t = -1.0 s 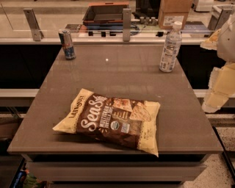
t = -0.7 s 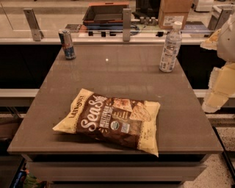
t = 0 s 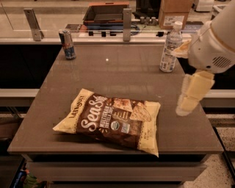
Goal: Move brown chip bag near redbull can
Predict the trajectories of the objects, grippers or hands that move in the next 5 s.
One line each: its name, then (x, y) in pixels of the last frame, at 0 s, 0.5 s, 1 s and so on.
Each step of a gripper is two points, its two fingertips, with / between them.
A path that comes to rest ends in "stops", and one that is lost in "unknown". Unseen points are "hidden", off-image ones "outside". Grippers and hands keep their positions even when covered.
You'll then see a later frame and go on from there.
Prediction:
brown chip bag: (112, 120) (112, 120) (112, 120) (112, 120) (112, 120) (112, 118) (111, 115) (110, 112) (109, 105) (103, 88) (99, 73)
robot gripper with yellow fingers: (181, 113)/(173, 54) (153, 126)/(151, 71) (131, 139)/(137, 84) (121, 148)/(127, 100) (115, 149)/(120, 105) (117, 140)/(120, 109) (118, 132)/(120, 115) (117, 128)/(119, 113) (116, 120)/(118, 106) (110, 99)/(112, 87) (104, 82)/(108, 70)

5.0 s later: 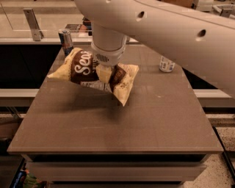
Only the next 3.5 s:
brown chip bag: (99, 73) (103, 58) (108, 43) (109, 48) (109, 52) stops
robot gripper with yellow fingers: (104, 82)/(108, 70) (106, 66)/(111, 56) (109, 50)/(114, 41) (108, 54)/(113, 45) (107, 57)/(112, 49) (107, 58)/(112, 50) (107, 59)/(115, 49) (107, 60)/(117, 48)

